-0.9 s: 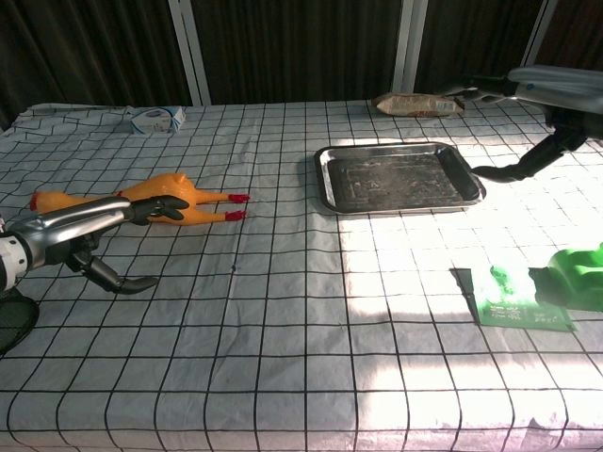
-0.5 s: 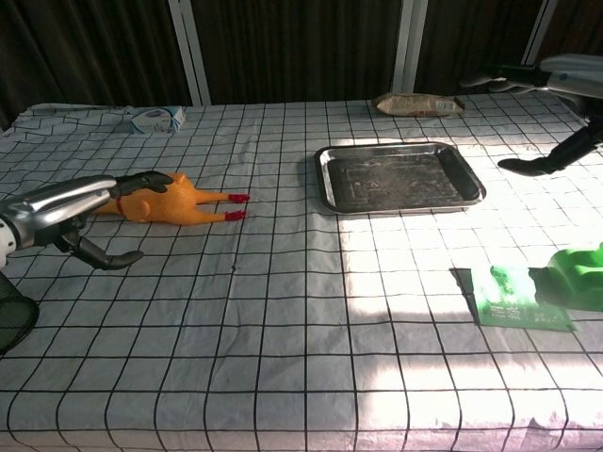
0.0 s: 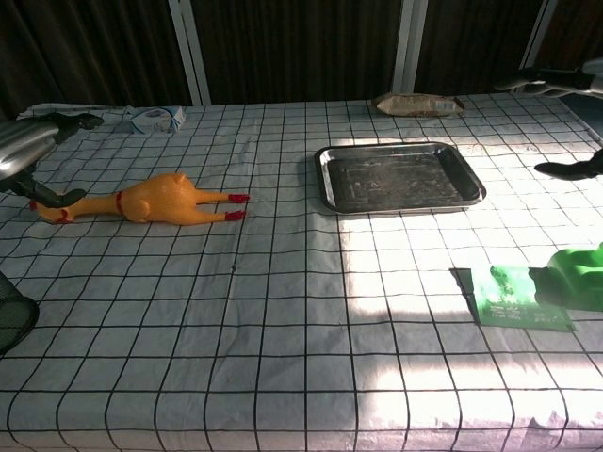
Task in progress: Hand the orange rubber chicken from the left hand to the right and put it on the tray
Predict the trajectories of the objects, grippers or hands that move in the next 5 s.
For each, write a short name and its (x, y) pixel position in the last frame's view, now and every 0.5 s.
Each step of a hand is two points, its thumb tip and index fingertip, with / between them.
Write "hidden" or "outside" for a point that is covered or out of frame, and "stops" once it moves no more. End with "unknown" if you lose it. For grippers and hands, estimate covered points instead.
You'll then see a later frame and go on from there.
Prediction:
orange rubber chicken: (148, 202) (148, 202) (149, 202) (155, 192) (162, 170) (182, 163) (201, 165) (212, 176) (213, 181) (216, 188) (218, 190)
left robot hand: (85, 192)/(103, 121) (94, 209)/(109, 166) (105, 214)/(112, 194) (108, 198)/(113, 183) (110, 175)/(115, 159) (124, 173)/(130, 156) (140, 177)/(146, 159) (151, 188)/(157, 169) (153, 193)/(160, 173) (156, 197)/(163, 176) (158, 198)/(165, 177)
right robot hand: (535, 168)/(495, 87) (539, 177)/(498, 98) (544, 182)/(504, 105) (549, 180)/(508, 103) (529, 176)/(492, 99) (445, 147)/(415, 72) (341, 155)/(320, 83) (246, 191)/(236, 130) (223, 192)/(222, 143) (225, 211)/(215, 144) (225, 210)/(212, 145)

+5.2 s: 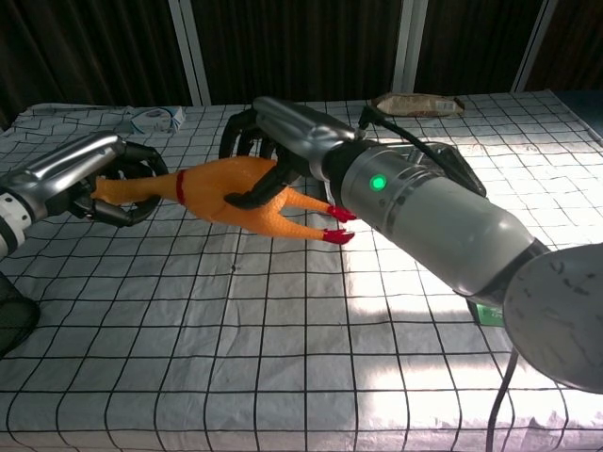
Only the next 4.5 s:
orange rubber chicken: (220, 193) (217, 196) (213, 172) (212, 180) (239, 166) (328, 136) (403, 117) (403, 137) (413, 147) (422, 148)
left robot hand: (158, 198)/(166, 176) (155, 194)/(163, 175) (149, 185)/(155, 163) (154, 191)/(161, 170) (142, 194)/(157, 149) (97, 196)/(125, 113) (57, 195)/(83, 115) (52, 202)/(78, 125) (38, 205)/(67, 126) outside
right robot hand: (224, 197)/(220, 159) (232, 203)/(229, 166) (243, 207)/(223, 114) (228, 211)/(215, 142) (254, 190)/(246, 136) (338, 156)/(331, 105) (410, 136)/(407, 90) (413, 155)/(409, 101) (422, 166)/(415, 101) (460, 157)/(446, 79)

